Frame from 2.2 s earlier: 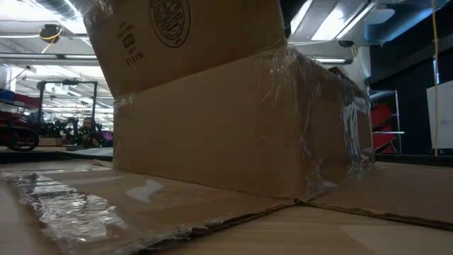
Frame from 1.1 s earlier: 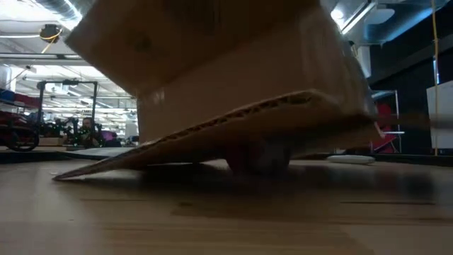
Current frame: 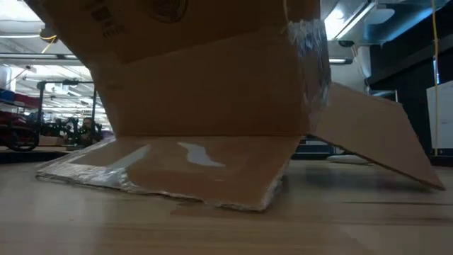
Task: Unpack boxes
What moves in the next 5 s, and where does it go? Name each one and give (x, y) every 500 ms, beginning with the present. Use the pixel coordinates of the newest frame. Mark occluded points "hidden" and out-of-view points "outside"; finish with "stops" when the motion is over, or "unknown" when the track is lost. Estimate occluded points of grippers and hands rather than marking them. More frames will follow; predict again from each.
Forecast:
brown cardboard box: (216, 84) (218, 84) (225, 82) (228, 86) (228, 89) (232, 86) (236, 83) (241, 79) (242, 73) (244, 66) (216, 74)

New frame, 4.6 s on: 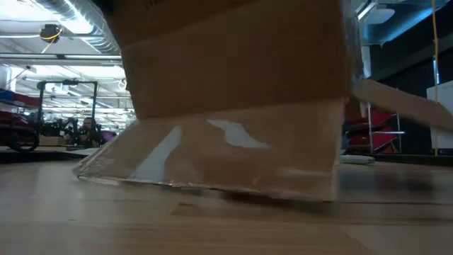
brown cardboard box: (244, 65) (209, 76) (202, 74) (219, 50) (222, 39) (225, 28) (233, 23) (249, 28) (262, 31) stops
red packing tape dispenser: hidden (251, 152) (251, 152) (251, 152) (251, 152) (251, 152) (256, 151) (266, 150) (275, 149) stops

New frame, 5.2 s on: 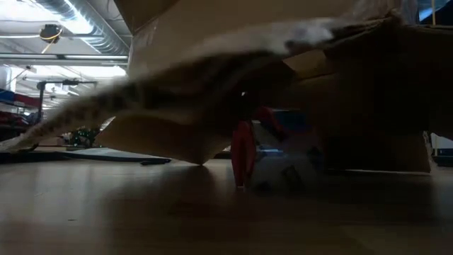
brown cardboard box: (263, 32) (260, 51) (251, 68) (260, 62) (285, 76) (304, 76) (311, 65) (315, 61) (320, 60) (326, 59) (331, 57)

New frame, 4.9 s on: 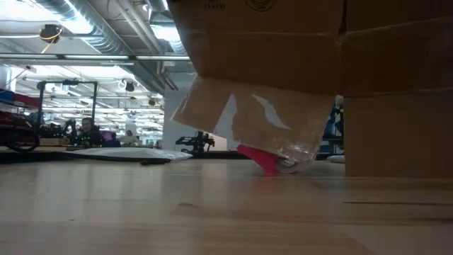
brown cardboard box: (331, 57) (333, 55) (329, 64) (280, 79) (274, 77) (256, 77) (247, 79) (243, 79) (241, 78) (237, 69) (230, 51)

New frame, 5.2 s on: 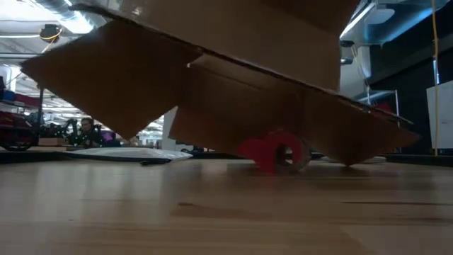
brown cardboard box: (226, 44) (225, 37) (216, 28) (211, 34) (216, 43) (216, 43) (233, 42) (223, 42) (188, 39) (180, 27) (138, 8)

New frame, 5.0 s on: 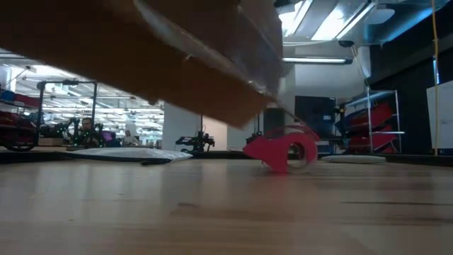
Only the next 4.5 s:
brown cardboard box: (138, 8) (127, 4) (115, 25) (91, 61) (91, 70) (98, 77) (104, 85) (111, 93) (113, 96) (113, 96)
red packing tape dispenser: (282, 149) (282, 149) (304, 149) (343, 149) (352, 149) stops

